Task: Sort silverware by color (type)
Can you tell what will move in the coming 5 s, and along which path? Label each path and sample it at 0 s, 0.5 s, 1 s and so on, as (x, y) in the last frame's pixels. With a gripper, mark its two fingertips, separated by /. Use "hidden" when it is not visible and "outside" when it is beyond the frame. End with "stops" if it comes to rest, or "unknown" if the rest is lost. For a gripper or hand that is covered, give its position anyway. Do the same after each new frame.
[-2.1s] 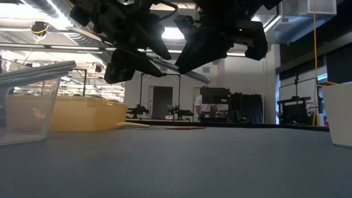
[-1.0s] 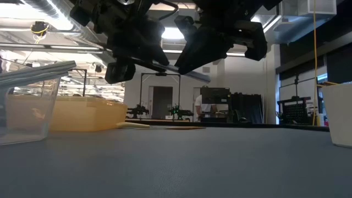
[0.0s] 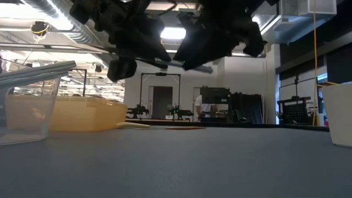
gray-handled knife: (143, 57) (113, 21) (80, 32) (47, 54) (13, 77) (12, 79) (11, 81) stops
robot's left gripper: (168, 66)/(168, 65) (141, 25)/(141, 25) (79, 15)/(79, 14) (29, 48)/(29, 47) outside outside outside outside outside (11, 20)/outside (42, 19)/outside
robot's right gripper: (182, 68)/(174, 64) (191, 20)/(185, 18) (197, 15)/(191, 14) (196, 15)/(191, 15) (196, 14)/(190, 14) (196, 14)/(190, 14) (196, 14)/(190, 14) (196, 14)/(190, 14) (191, 21)/(187, 22) (188, 42)/(187, 43) (179, 71)/(179, 72)

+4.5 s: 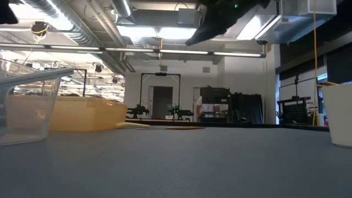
gold knife: (180, 128) (180, 128) (180, 128) (180, 128) (180, 128) (183, 128) (183, 128) (184, 128) (189, 124) (189, 122) (184, 123)
robot's left gripper: (11, 20)/outside (42, 19)/outside (47, 21)/outside (47, 21)/outside (47, 21)/outside (48, 21)/outside (48, 21)/outside (48, 20)/outside (51, 21)/outside (68, 30)/(72, 11) (77, 34)/(82, 17)
robot's right gripper: (188, 42)/(187, 43) (179, 71)/(179, 72) (181, 107)/(180, 107) (183, 124)/(183, 124) (185, 132)/(185, 130) (186, 133)/(186, 132) (186, 133)/(186, 132) (186, 131)/(186, 130) (198, 124)/(197, 124) (197, 121)/(197, 121) (195, 121)/(195, 121)

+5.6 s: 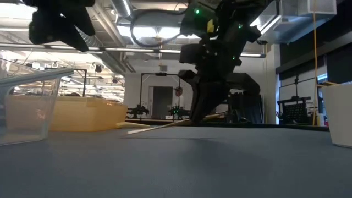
gold knife: (177, 123) (149, 109) (127, 87) (124, 85) (124, 84) (123, 83) (123, 83) (123, 83) (128, 79) (149, 62) (171, 44)
robot's left gripper: (88, 50)/(93, 37) (102, 53)/(106, 40) (118, 53)/(123, 41) (129, 71)/(135, 60) (137, 91)/(143, 81) (137, 97)/(143, 89) (140, 93)/(140, 93) (143, 91)/(143, 91) (144, 91)/(144, 91) (159, 86)/(159, 85) (181, 62)/(181, 61)
robot's right gripper: (193, 121)/(193, 121) (177, 109)/(177, 109) (157, 91)/(157, 91) (156, 89)/(156, 89) (155, 88)/(155, 88) (154, 87)/(154, 87) (155, 88)/(154, 87) (156, 89)/(152, 85) (162, 84)/(157, 76) (212, 61)/(205, 57) (252, 32)/(247, 33)

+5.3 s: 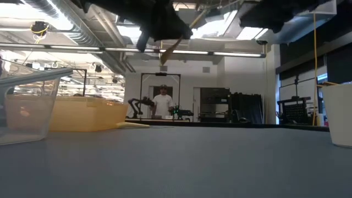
gold knife: (184, 33) (184, 30) (184, 30) (184, 30) (185, 31) (185, 32) (186, 35) (197, 37) (235, 31) (312, 16) (343, 17)
robot's left gripper: (191, 37)/(192, 37) (195, 24)/(196, 24) (195, 24)/(196, 23) (195, 24)/(196, 23) (195, 24)/(196, 24) (195, 25)/(196, 23) (194, 26)/(198, 21) (190, 37)/(197, 29) (188, 43)/(194, 36) stops
robot's right gripper: (242, 22)/(242, 27) (223, 2)/(221, 13) outside/(202, 5) outside outside outside outside (199, 3)/(199, 3) (225, 1)/(225, 1) outside (321, 5)/(321, 5)

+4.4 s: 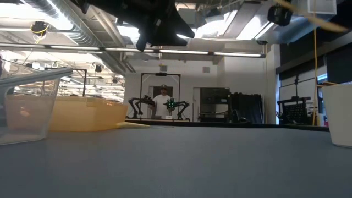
gold knife: (305, 15) (337, 17) (350, 41) (351, 69) (351, 78) (351, 78) (350, 85) (350, 90) stops
robot's left gripper: (188, 43)/(194, 37) (187, 45)/(193, 39) (187, 45)/(193, 38) (187, 45)/(193, 38) (187, 45)/(193, 38) (187, 45)/(193, 38) (187, 45)/(193, 38) (187, 45)/(194, 38) (196, 40)/(201, 33) (165, 64)/(170, 62) (150, 84)/(155, 81)
robot's right gripper: outside outside (346, 52)/(346, 52) (351, 81)/(351, 81) outside/(351, 89) outside/(351, 89) outside/(351, 91) outside (324, 28)/(316, 39) (278, 17)/(274, 25) (250, 24)/(247, 30)

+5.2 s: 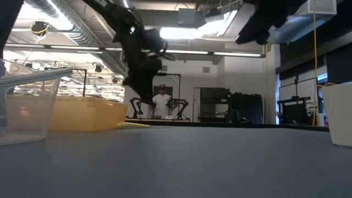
cream-handled knife: (142, 126) (142, 126) (142, 126) (142, 126) (143, 126) (157, 115) (175, 100) (185, 86) (194, 72) (201, 63) (206, 59)
robot's left gripper: (147, 99)/(151, 97) (143, 115)/(146, 115) (141, 123)/(144, 124) (140, 129)/(141, 130) (142, 130)/(142, 130) (155, 119)/(156, 119) (173, 102)/(174, 100) (178, 86)/(180, 83) (191, 72)/(193, 68) (199, 66)/(201, 62) (206, 60)/(207, 56)
robot's right gripper: (240, 35)/(238, 41) (233, 70)/(230, 74) (228, 75)/(226, 78) (228, 75)/(226, 78) (228, 75)/(226, 78) (228, 75)/(226, 78) (227, 74)/(224, 78) (210, 55)/(204, 59) (214, 50)/(204, 54) (211, 55)/(204, 52) (216, 65)/(207, 61)

